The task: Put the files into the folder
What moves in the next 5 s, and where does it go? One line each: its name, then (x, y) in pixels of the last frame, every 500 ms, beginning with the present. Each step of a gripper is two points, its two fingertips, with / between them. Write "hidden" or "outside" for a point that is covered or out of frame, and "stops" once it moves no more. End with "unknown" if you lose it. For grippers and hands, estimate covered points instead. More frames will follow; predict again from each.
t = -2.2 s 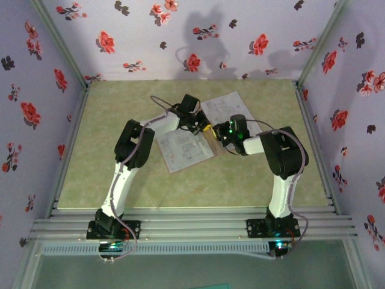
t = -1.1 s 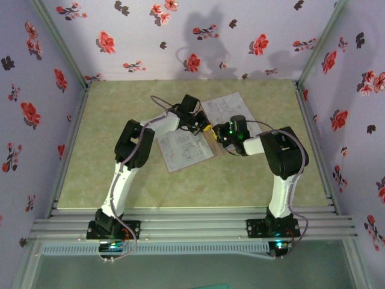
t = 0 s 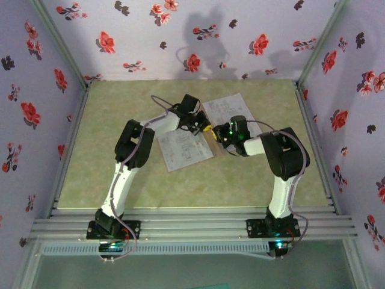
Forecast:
robot's left gripper: (209, 128)/(209, 128) (205, 130)/(208, 127) (201, 151)/(204, 149) (199, 155)/(201, 153) (199, 154)/(200, 153) (198, 153)/(199, 152) (197, 153)/(199, 152) (197, 153)/(199, 152) (198, 148)/(201, 145) (206, 129)/(209, 126) (210, 128)/(211, 127)

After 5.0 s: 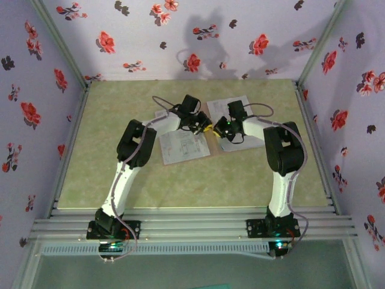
robot's left gripper: (210, 128)/(211, 127) (211, 128)/(211, 128) (211, 128)/(211, 128) (211, 129)/(211, 129) (211, 129)/(211, 128) (212, 131)/(212, 130) (210, 125)/(213, 122) (176, 134)/(182, 127) (160, 152)/(167, 145) (157, 151)/(166, 144) (157, 155)/(167, 149)
robot's right gripper: (216, 135)/(216, 135) (215, 133)/(216, 133) (214, 133)/(215, 134) (216, 133)/(218, 134) (217, 135)/(218, 135) (216, 134)/(217, 134) (217, 134)/(220, 136) (219, 139)/(221, 141) (216, 145)/(218, 146) stops

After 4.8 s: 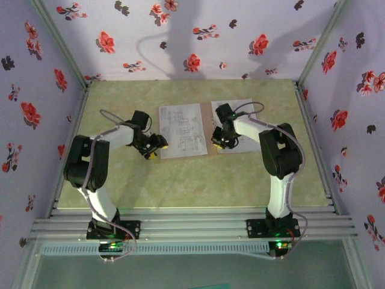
pink folder: (209, 128) (209, 128) (209, 126) (211, 124) (198, 132) (192, 134) (203, 136) (211, 139) stops
stack of printed papers: (236, 125) (236, 125) (236, 125) (236, 125) (223, 138) (211, 141) (214, 143) stops
printed paper sheet: (182, 130) (182, 130) (183, 126) (186, 123) (173, 125) (172, 122) (193, 123) hidden hidden hidden hidden
robot's left gripper: (157, 155)/(166, 148) (160, 155)/(169, 149) (166, 144)/(173, 140) (170, 137)/(170, 137) (155, 136)/(155, 136) (160, 132)/(160, 132) (199, 138)/(206, 139) (220, 145)/(228, 145) (211, 141)/(220, 139) (151, 125)/(166, 114) (108, 144)/(128, 133)
robot's right gripper: (217, 146)/(218, 147) (217, 146)/(218, 147) (218, 147)/(218, 147) (216, 145)/(219, 146) (225, 133)/(233, 138) (236, 150)/(239, 152) (237, 150)/(239, 152) (237, 151)/(239, 152) (240, 148)/(246, 153) (254, 123)/(273, 135) (263, 140)/(283, 147)

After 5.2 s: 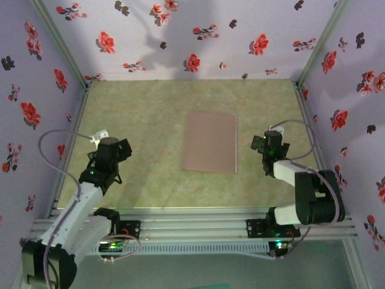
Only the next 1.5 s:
robot's left gripper: (99, 151)/(121, 142) (95, 147)/(118, 142) (100, 140)/(122, 136) (99, 138)/(120, 134)

